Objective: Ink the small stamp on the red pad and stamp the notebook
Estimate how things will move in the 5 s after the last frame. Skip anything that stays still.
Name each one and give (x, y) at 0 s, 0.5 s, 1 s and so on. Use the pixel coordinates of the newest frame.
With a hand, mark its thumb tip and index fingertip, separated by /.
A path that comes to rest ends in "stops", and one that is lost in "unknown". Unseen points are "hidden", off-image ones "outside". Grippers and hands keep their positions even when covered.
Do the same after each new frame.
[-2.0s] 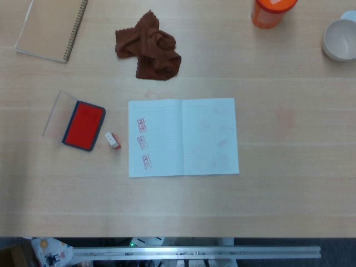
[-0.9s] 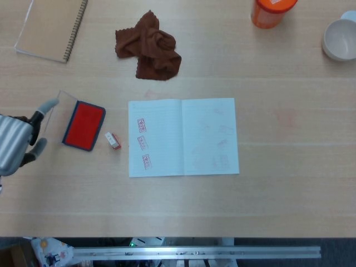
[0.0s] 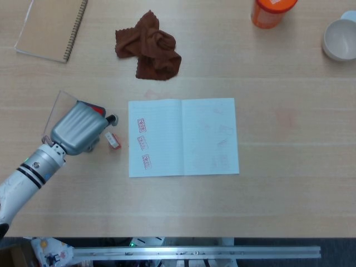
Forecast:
small white and red stamp: (113, 140) (113, 140) (113, 140) (113, 140) (113, 141) (113, 141) (112, 142) (111, 140) (109, 135) (97, 125) (92, 120)
silver robot hand: (97, 139)/(115, 122) (103, 141)/(117, 129) (106, 142)/(120, 132) (107, 142)/(119, 134) (108, 142)/(118, 135) (108, 143)/(118, 136) (108, 144)/(117, 137) (107, 142)/(117, 135) (104, 137)/(114, 129) (91, 127)/(102, 119) (87, 122)/(97, 114)

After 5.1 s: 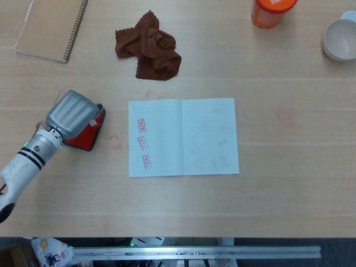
small white and red stamp: (91, 120) (88, 118) (89, 117) (104, 123) (132, 141) (152, 160) (163, 161) (166, 158) stops
silver robot hand: (86, 121)/(96, 113) (83, 120)/(93, 112) (85, 119)/(95, 111) (99, 125)/(109, 117) (126, 143)/(137, 135) (147, 161)/(159, 155) (158, 162)/(169, 157) (161, 160)/(172, 154) stops

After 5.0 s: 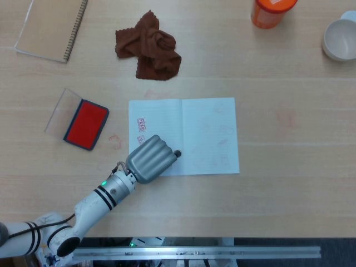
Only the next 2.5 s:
small white and red stamp: (166, 159) (148, 154) (120, 151) (102, 155) (99, 155) (99, 155)
silver robot hand: (162, 161)/(173, 156) (143, 156)/(154, 151) (115, 153)/(126, 147) (97, 157)/(108, 151) (93, 157)/(111, 147) (82, 146)/(100, 122)

